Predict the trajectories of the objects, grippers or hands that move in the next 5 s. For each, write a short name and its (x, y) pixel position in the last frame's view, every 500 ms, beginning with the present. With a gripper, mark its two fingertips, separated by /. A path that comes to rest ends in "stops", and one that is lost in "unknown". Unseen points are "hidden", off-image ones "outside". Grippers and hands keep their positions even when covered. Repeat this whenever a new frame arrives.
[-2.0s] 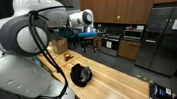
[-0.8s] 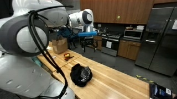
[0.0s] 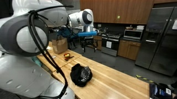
gripper: (94, 53)/(85, 53) (94, 53)/(85, 53) (94, 53)/(85, 53) (94, 53)/(85, 53) (94, 53)/(85, 53) (96, 53)/(86, 53) (100, 52)/(91, 53) (97, 58)/(89, 59) (97, 60)/(89, 62) (94, 64)/(87, 65) (90, 65)/(82, 67)

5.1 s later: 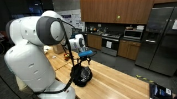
black T-shirt with white print: (81, 75) (81, 75) (81, 75) (81, 75) (81, 75) (81, 74) (83, 69) (88, 62) (85, 56) (83, 50) (79, 51)
gripper: (89, 65)/(81, 67) (87, 67)/(80, 69) (84, 68)/(78, 70) (81, 67)/(77, 68) (80, 67)/(79, 67) (80, 64)/(80, 64) (84, 51)/(84, 51) (88, 35)/(88, 36) (86, 26)/(86, 26) (81, 19)/(81, 20) (76, 20)/(76, 20)

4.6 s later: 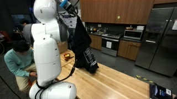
black T-shirt with white print: (83, 49) (78, 51) (79, 56) (84, 62) (88, 70) (92, 80) (92, 85) stops
gripper: (80, 18)/(79, 18) (77, 21)/(76, 21) (85, 33)/(85, 33) (94, 46)/(94, 46) (103, 63)/(102, 63) (111, 81)/(111, 81) (113, 89)/(110, 90) (107, 73)/(100, 76) (95, 64)/(88, 66) (94, 63)/(87, 65) (91, 65)/(84, 65)

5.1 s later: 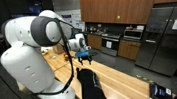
black T-shirt with white print: (91, 85) (91, 85) (91, 85) (91, 85) (91, 85) (91, 85) (91, 85) (91, 83) (91, 80) (94, 78) (99, 81)
gripper: (90, 65)/(83, 65) (86, 66)/(79, 67) (87, 68)/(79, 68) (87, 68)/(80, 69) (86, 68)/(81, 70) (85, 69)/(83, 70) (84, 69)/(84, 70) (88, 63)/(88, 63) (96, 55)/(96, 55) (105, 52)/(105, 52) (114, 55)/(113, 56)

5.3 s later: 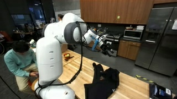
gripper: (113, 53)/(111, 56) (100, 54)/(95, 57) (96, 59)/(90, 61) (96, 62)/(91, 62) (99, 66)/(94, 66) (98, 67)/(94, 67) (100, 68)/(96, 68) (96, 70)/(92, 69) (95, 69)/(91, 67) (97, 68)/(92, 66) (99, 70)/(94, 69)

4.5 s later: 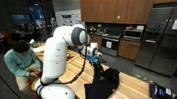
black T-shirt with white print: (103, 83) (103, 83) (103, 83) (100, 82) (95, 80) (91, 78) (88, 76) stops
gripper: (97, 68)/(92, 66) (99, 69)/(94, 68) (98, 69)/(96, 69) (94, 67)/(93, 67) (88, 64)/(88, 64) (86, 62)/(86, 62) (82, 61)/(82, 61) (84, 60)/(82, 59) (84, 60)/(82, 59) (84, 63)/(80, 62) (85, 69)/(82, 67)

